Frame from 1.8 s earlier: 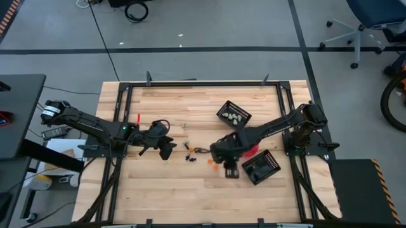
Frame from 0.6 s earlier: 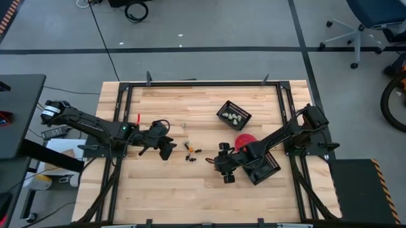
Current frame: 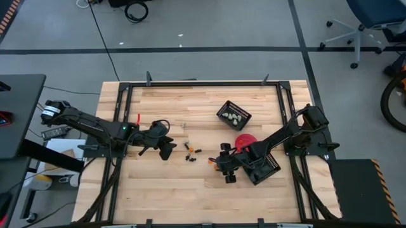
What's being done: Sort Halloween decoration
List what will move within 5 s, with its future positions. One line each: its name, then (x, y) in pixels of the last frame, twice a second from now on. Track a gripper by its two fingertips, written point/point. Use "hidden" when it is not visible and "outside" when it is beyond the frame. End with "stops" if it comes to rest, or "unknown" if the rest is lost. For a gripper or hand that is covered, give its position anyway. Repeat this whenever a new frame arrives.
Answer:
robot's right gripper: (216, 170)/(215, 162) (216, 172)/(215, 164) (216, 173)/(215, 165) (216, 172)/(216, 168) (217, 168)/(216, 164) (223, 159)/(223, 154) (242, 147)/(242, 142) (243, 146)/(245, 142) (238, 146)/(240, 140) (220, 155)/(220, 148) (209, 164)/(209, 157)

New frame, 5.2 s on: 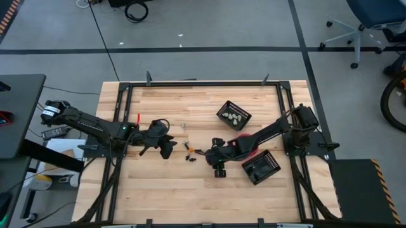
robot's right gripper: (209, 164)/(209, 157) (210, 165)/(209, 158) (209, 166)/(209, 162) (208, 166)/(208, 162) (213, 164)/(212, 160) (227, 158)/(226, 155) (241, 149)/(240, 145) (244, 148)/(243, 142) (225, 150)/(225, 142) (199, 154)/(199, 146) (198, 155)/(198, 149)

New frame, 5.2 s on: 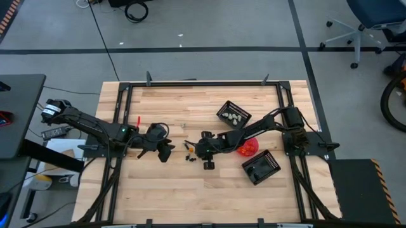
robot's right gripper: (198, 154)/(198, 150) (199, 155)/(199, 154) (209, 153)/(208, 151) (222, 157)/(222, 155) (252, 165)/(251, 163) (257, 166)/(256, 164) (260, 173)/(260, 167) (222, 159)/(222, 153) (196, 157)/(196, 151) (194, 155)/(194, 149) (189, 155)/(190, 146)

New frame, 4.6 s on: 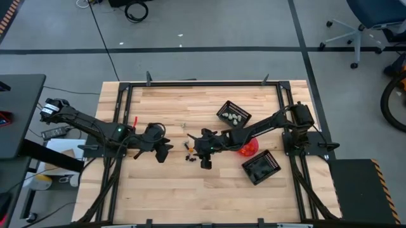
small orange pumpkin: (191, 150) (191, 149) (193, 135) (194, 130) stops
small black decoration: (193, 160) (193, 160) (193, 160) (193, 161) hidden hidden hidden hidden hidden (258, 173) (258, 173)
robot's right gripper: (194, 154)/(194, 148) (189, 157)/(189, 148) (192, 164)/(191, 157) (193, 162)/(193, 161) (199, 163)/(199, 162) (229, 165)/(229, 163) (255, 168)/(255, 167) (257, 171)/(256, 166) (229, 161)/(228, 155) (201, 145)/(202, 138) (194, 138)/(197, 129)

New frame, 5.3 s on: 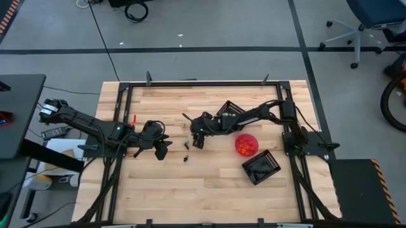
robot's left gripper: (169, 137)/(172, 142) (169, 137)/(172, 142) (168, 138)/(171, 143) (168, 138)/(171, 143) (168, 138)/(171, 143) (168, 138)/(171, 143) (168, 137)/(171, 141) (168, 136)/(171, 141) (168, 136)/(171, 141) (162, 142)/(165, 147) (161, 142)/(164, 147)
robot's right gripper: (192, 135)/(195, 126) (191, 136)/(193, 130) (193, 137)/(193, 134) (198, 139)/(199, 136) (230, 147)/(231, 143) (244, 148)/(245, 145) (244, 150)/(246, 143) (207, 143)/(209, 137) (184, 138)/(186, 133) (179, 129)/(183, 121) (180, 129)/(183, 123)

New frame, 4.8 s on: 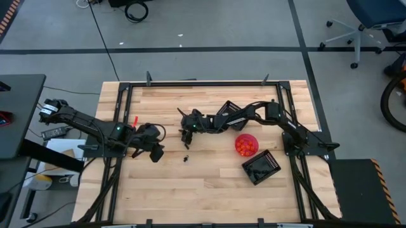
small pale skull: hidden hidden (182, 132) (181, 132) (179, 140) (178, 146) (178, 147) (179, 146) (183, 144) (191, 134) (210, 123)
robot's left gripper: (161, 142)/(164, 147) (161, 142)/(164, 147) (162, 144)/(165, 149) (144, 141)/(148, 146) (145, 139)/(147, 145) (148, 138)/(149, 146) (148, 141)/(148, 147) (148, 144)/(148, 146) (154, 144)/(154, 146) (171, 140)/(171, 142) (196, 132)/(197, 134)
robot's right gripper: (179, 130)/(183, 122) (180, 129)/(182, 125) (182, 134)/(183, 129) (179, 133)/(181, 128) (178, 142)/(179, 137) (177, 150)/(178, 145) (176, 151)/(177, 146) (183, 151)/(184, 145) (194, 148)/(195, 142) (212, 144)/(212, 139) (244, 142)/(246, 137)

